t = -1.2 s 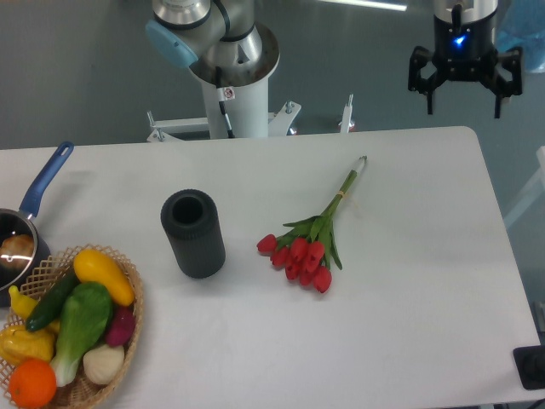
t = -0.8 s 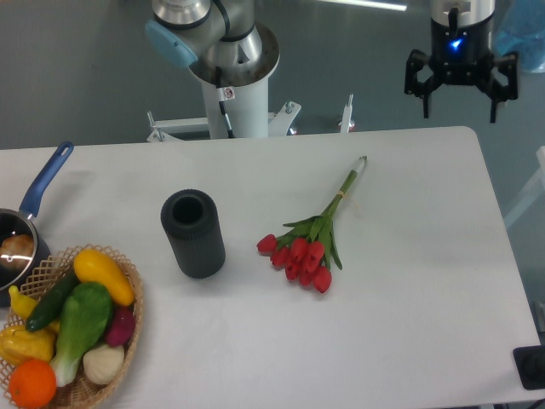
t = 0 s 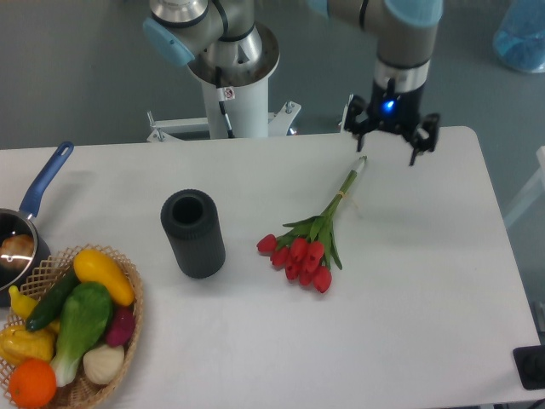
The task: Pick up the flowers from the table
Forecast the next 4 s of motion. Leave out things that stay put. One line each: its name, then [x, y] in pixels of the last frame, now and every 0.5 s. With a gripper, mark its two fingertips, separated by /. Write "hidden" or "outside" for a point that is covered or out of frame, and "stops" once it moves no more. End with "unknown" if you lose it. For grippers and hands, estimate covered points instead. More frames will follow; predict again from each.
bunch of red tulips: [315, 234] [315, 234] [315, 234] [315, 234] [315, 234] [316, 234] [324, 237] [340, 243] [372, 251]
gripper: [421, 155]/[371, 144] [373, 190]/[331, 172] [355, 208]/[317, 187] [343, 221]/[308, 198] [345, 224]/[309, 202] [336, 221]/[321, 212] [328, 219]/[328, 219] [347, 224]/[347, 224] [387, 233]/[387, 233]

